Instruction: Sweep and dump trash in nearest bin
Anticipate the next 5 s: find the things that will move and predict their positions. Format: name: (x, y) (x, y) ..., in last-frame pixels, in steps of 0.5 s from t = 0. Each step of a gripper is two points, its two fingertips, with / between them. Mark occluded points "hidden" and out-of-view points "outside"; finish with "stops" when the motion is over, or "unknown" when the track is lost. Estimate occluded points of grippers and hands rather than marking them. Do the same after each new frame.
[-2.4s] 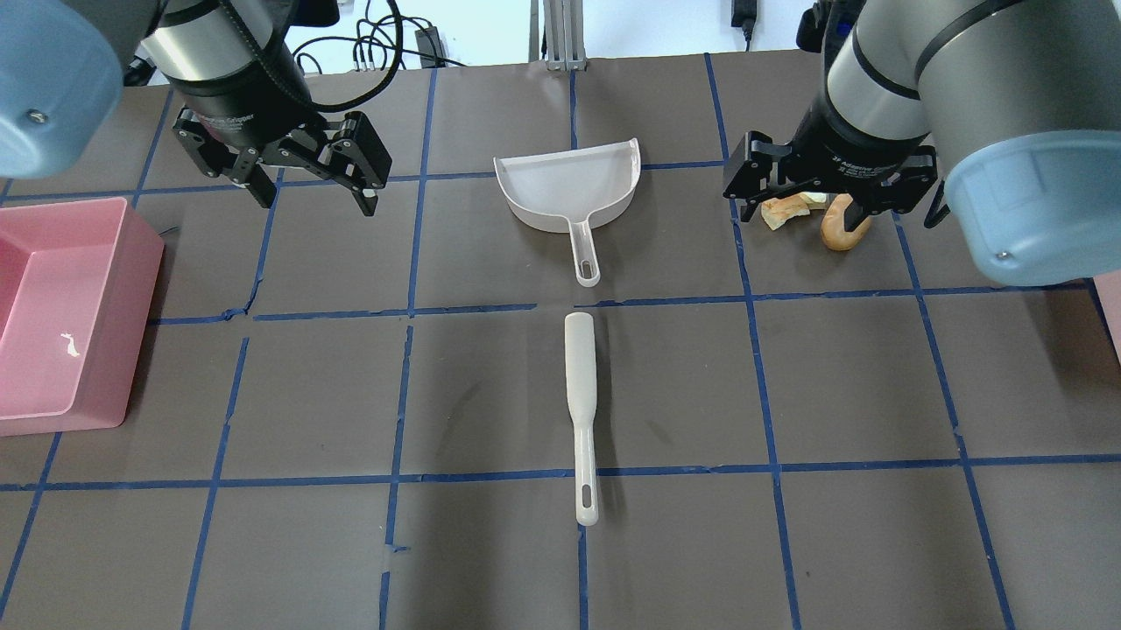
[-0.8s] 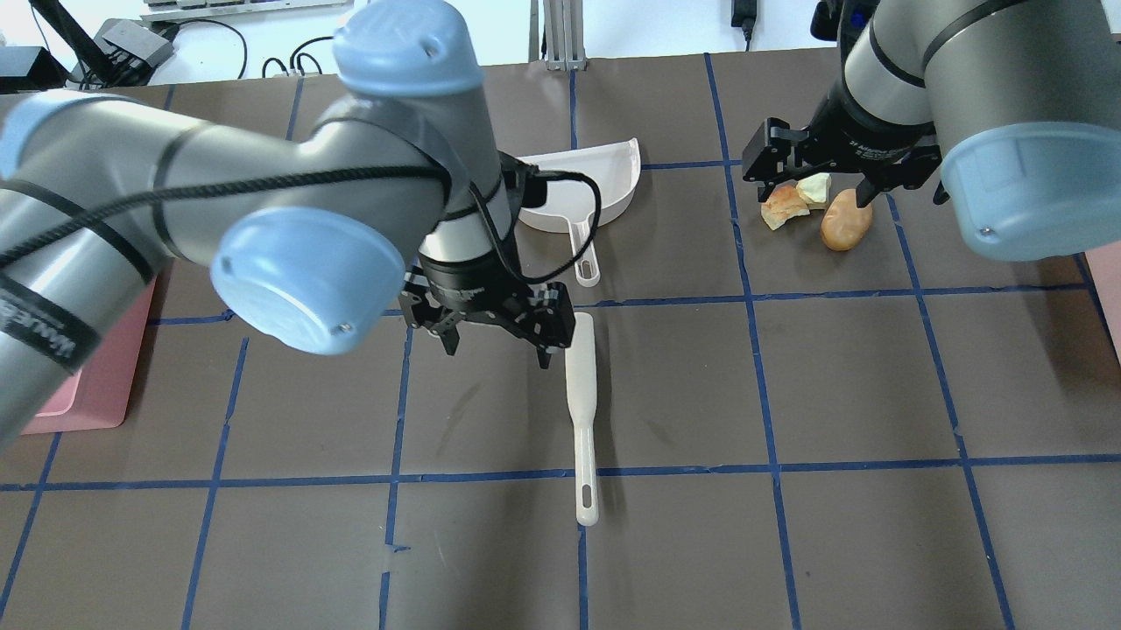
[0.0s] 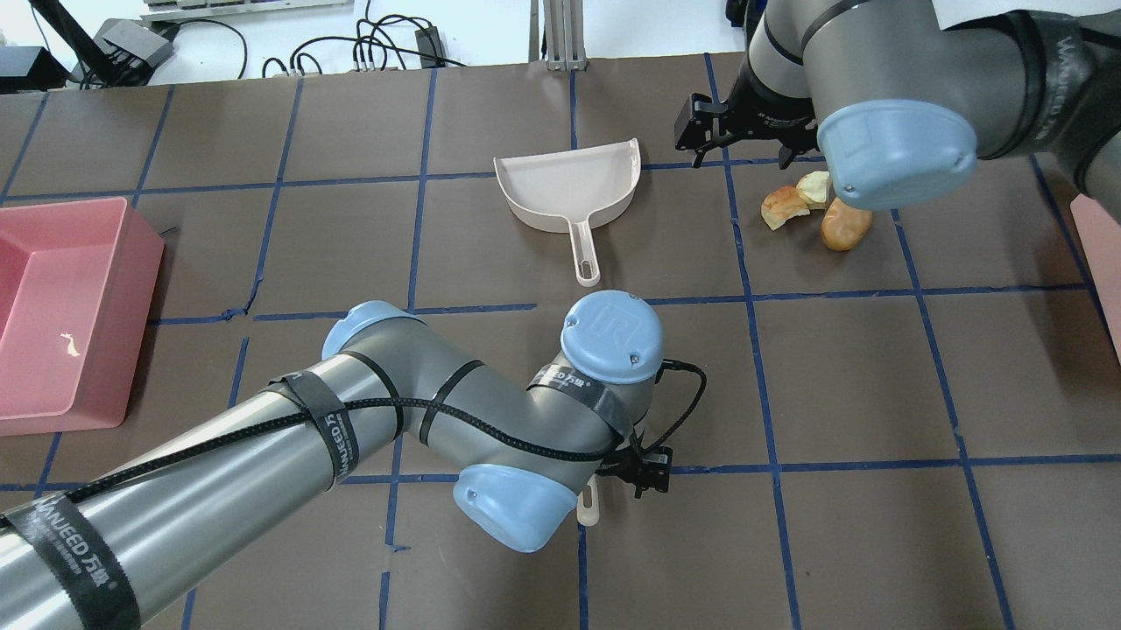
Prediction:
white hand brush: (582, 416) (584, 416) (586, 416) (587, 416) (603, 416) (600, 406) (564, 393) (512, 344) (436, 267) (383, 227) (370, 221)
robot's left gripper: (564, 472)/(634, 489) (576, 471)/(632, 485) (582, 475)/(623, 485) (581, 476)/(621, 486) (585, 477)/(613, 484) (583, 467)/(599, 471) (544, 459)/(561, 462) (494, 416)/(512, 417) (427, 334)/(446, 334) (362, 293)/(381, 292) (350, 289)/(369, 288)
robot's right gripper: (698, 160)/(778, 162) (712, 155)/(794, 153) (709, 158)/(790, 157) (707, 158)/(788, 157) (707, 158)/(788, 157) (706, 158)/(787, 156) (692, 155)/(773, 156) (611, 194)/(683, 189) (572, 235)/(638, 225) (563, 266)/(626, 255) (566, 273)/(619, 264)

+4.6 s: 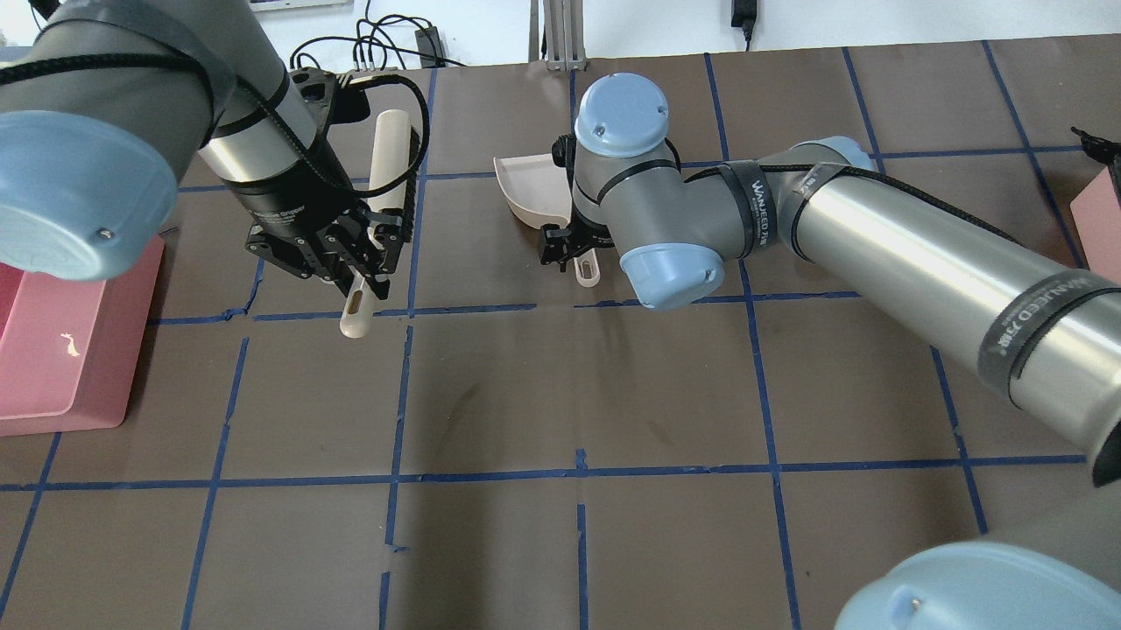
white hand brush: (377, 224) (369, 220) (366, 219) (369, 224) (373, 230) (389, 239) (473, 209) (560, 173) (602, 157) (615, 160) (650, 156)
white dustpan: (569, 198) (568, 199) (566, 200) (582, 175) (649, 131) (755, 110) (868, 134) (956, 195) (995, 241) (1000, 248) (994, 239)
robot's left gripper: (359, 292)/(377, 291) (350, 289)/(368, 288) (350, 290)/(369, 289) (351, 293)/(370, 292) (357, 297)/(375, 296) (367, 304)/(385, 303) (460, 285)/(478, 285) (566, 232)/(582, 232) (603, 226)/(619, 226) (611, 229)/(627, 229) (638, 214)/(653, 215)
robot's right gripper: (563, 269)/(625, 258) (569, 273)/(615, 265) (579, 266)/(602, 263) (594, 240)/(617, 237) (668, 194)/(694, 191) (803, 179)/(832, 173) (970, 201)/(996, 189) (1114, 255)/outside outside outside outside

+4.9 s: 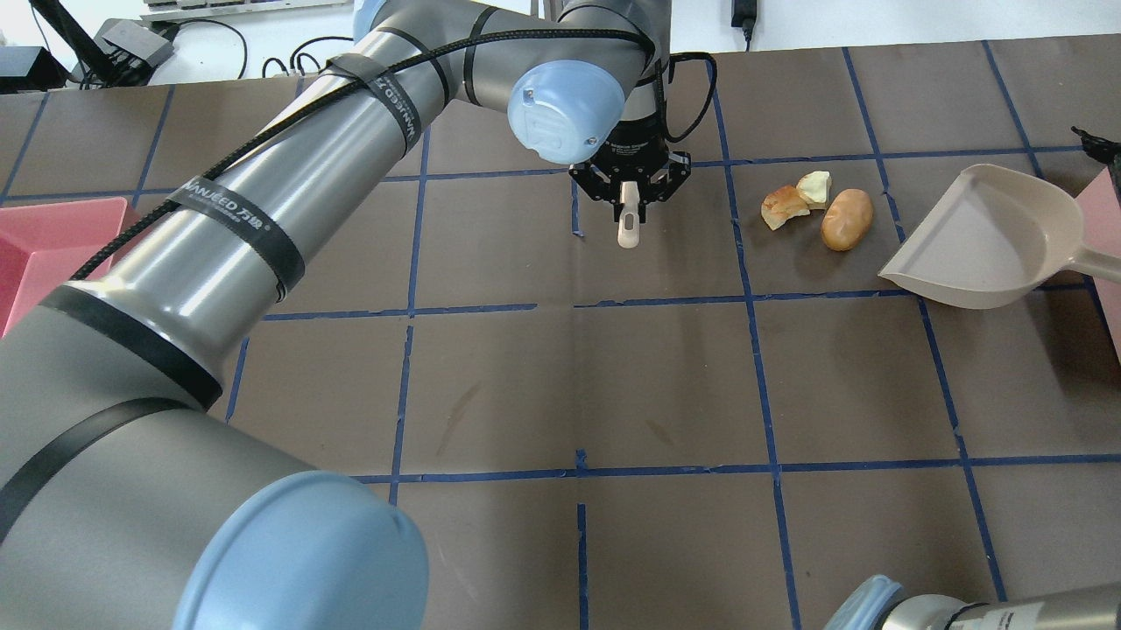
white hand brush: (632, 149) (691, 172) (735, 193) (795, 223) (888, 265) (942, 289) (886, 237) (814, 199) (777, 195) (828, 226) (878, 258)
white dustpan: (998, 238) (984, 241) (974, 247) (963, 253) (949, 254) (942, 254) stops
oval brown bread roll: (846, 220) (846, 220) (846, 220) (865, 223) hidden hidden (911, 280) (901, 277) (891, 274) (905, 281) (918, 287)
torn golden bread piece: (785, 207) (785, 207) hidden hidden hidden hidden (899, 233) (898, 233) (901, 236) (919, 247) (936, 259)
pale yellow food chunk: (813, 189) (813, 189) (815, 189) (816, 189) (881, 194) hidden (878, 198) (874, 198) (869, 198) hidden hidden
robot's left gripper: (627, 213)/(643, 214) (672, 238)/(686, 240) (720, 255)/(735, 257) (760, 289)/(774, 292) (843, 320)/(858, 326) (886, 348)/(900, 356) (847, 307)/(861, 316) (721, 221)/(733, 229) (718, 231)/(727, 240) (769, 269)/(778, 279) (820, 299)/(830, 309)
robot's right gripper: outside outside (1112, 293)/(1118, 274) (1100, 293)/(1105, 274) (1086, 293)/(1090, 274) (1076, 291)/(1080, 272) (1075, 290)/(1079, 272) (1072, 293)/(1075, 274) (1070, 295)/(1074, 276) stops

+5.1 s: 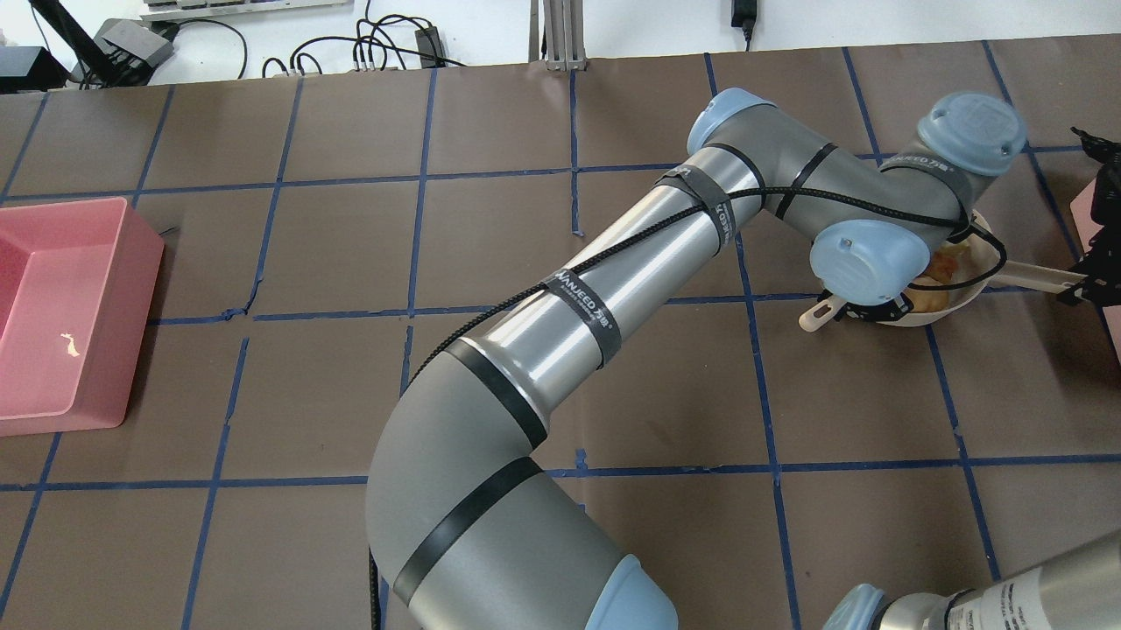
white hand brush: (892, 266) (879, 229) (778, 217) (618, 284) (567, 339) (562, 366) (564, 388) (560, 399) stops
white dustpan: (934, 257) (944, 245) (960, 221) (980, 192) (1040, 168) (1109, 166) hidden hidden hidden hidden hidden
oval brown bread roll: (921, 289) (926, 277) (936, 257) (955, 224) (1009, 195) (1088, 187) hidden hidden hidden hidden hidden
torn golden bread piece: (941, 263) (944, 246) (956, 224) (981, 194) (1039, 170) hidden hidden hidden hidden hidden hidden
pale yellow food chunk: hidden (946, 214) (961, 199) (990, 169) (1053, 147) hidden hidden hidden hidden hidden hidden
robot's left gripper: (826, 301)/(837, 312) (827, 280)/(839, 291) (718, 252)/(732, 262) (574, 343)/(590, 349) (554, 413)/(570, 415) (554, 439)/(570, 439) (557, 449)/(573, 449) (549, 458)/(565, 458) (550, 462)/(565, 462) (544, 464)/(566, 464) (521, 456)/(589, 458)
robot's right gripper: (1064, 300)/(1068, 281) (1074, 286)/(1078, 268) (1094, 265)/(1100, 246) (1115, 248)/outside outside outside outside outside outside outside outside

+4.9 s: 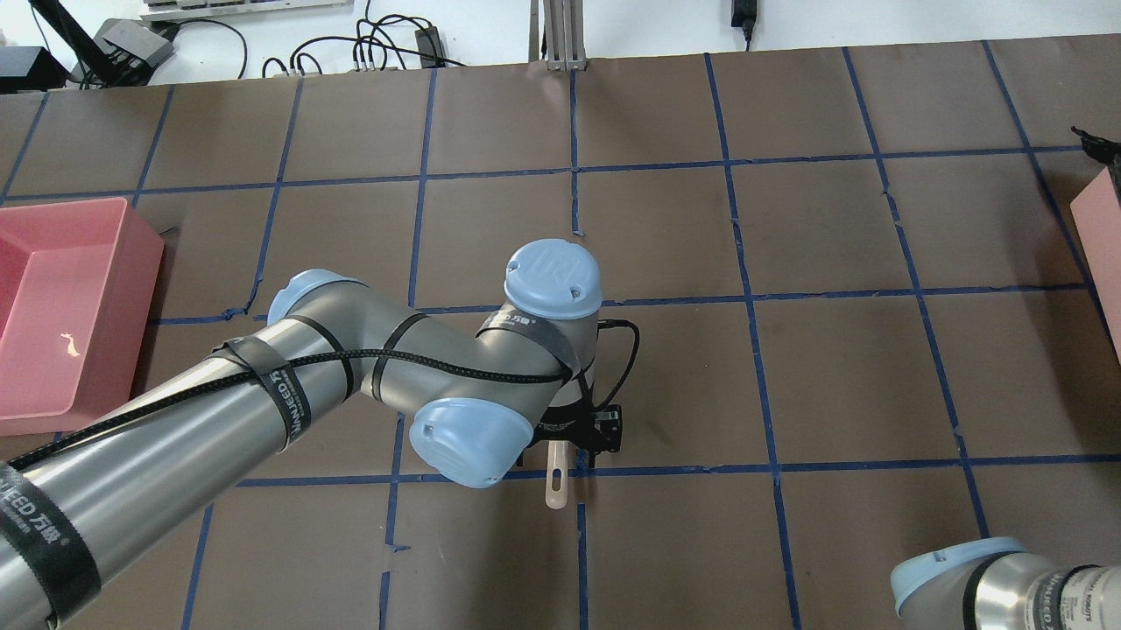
white dustpan: hidden hidden hidden hidden hidden hidden hidden (1104, 194) (979, 173) (786, 159) (673, 180)
robot's left gripper: (525, 460)/(585, 461) (511, 415)/(583, 420) (448, 281)/(521, 282) (361, 203)/(439, 201) (345, 200)/(428, 200) (341, 188)/(423, 190) (325, 177)/(407, 183) stops
robot's right gripper: outside outside outside outside outside outside outside outside (1073, 201)/(1101, 203) (845, 193)/(872, 195) (676, 212)/(702, 217)

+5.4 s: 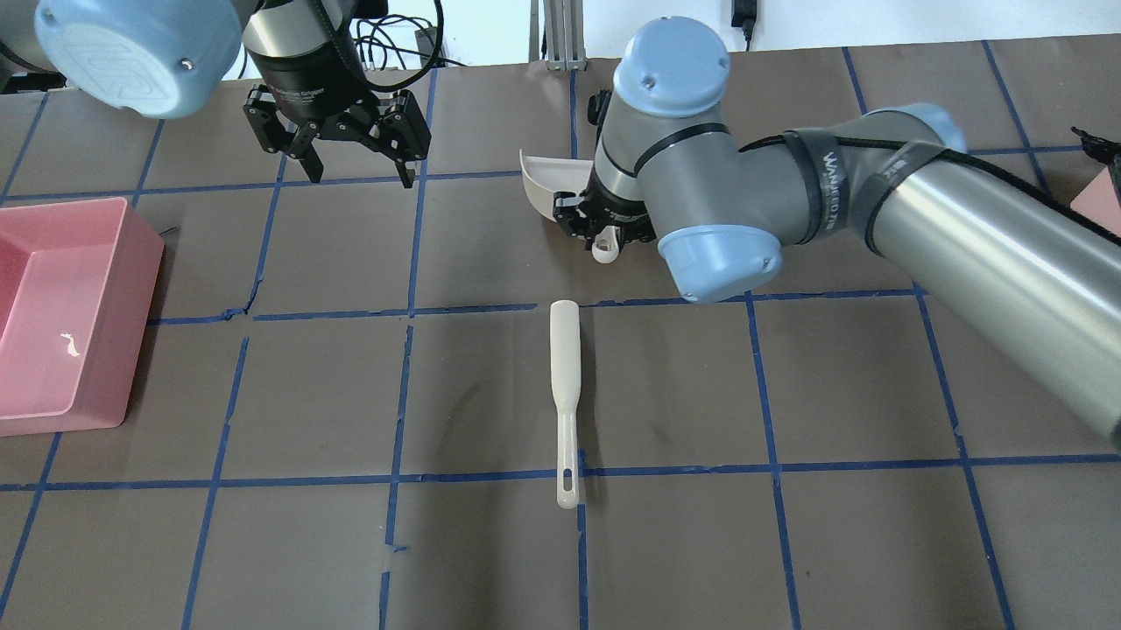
white dustpan: (589, 198) (553, 218) (551, 225) (546, 232) (545, 237) stops
robot's right gripper: (591, 243)/(616, 245) (564, 269)/(589, 268) (562, 275)/(587, 273) (554, 283)/(579, 281) (545, 284)/(581, 281) (539, 263)/(607, 258) (572, 198)/(643, 198) (696, 146)/(771, 150) (829, 128)/(908, 129) (993, 152)/(1075, 146) (1106, 188)/outside

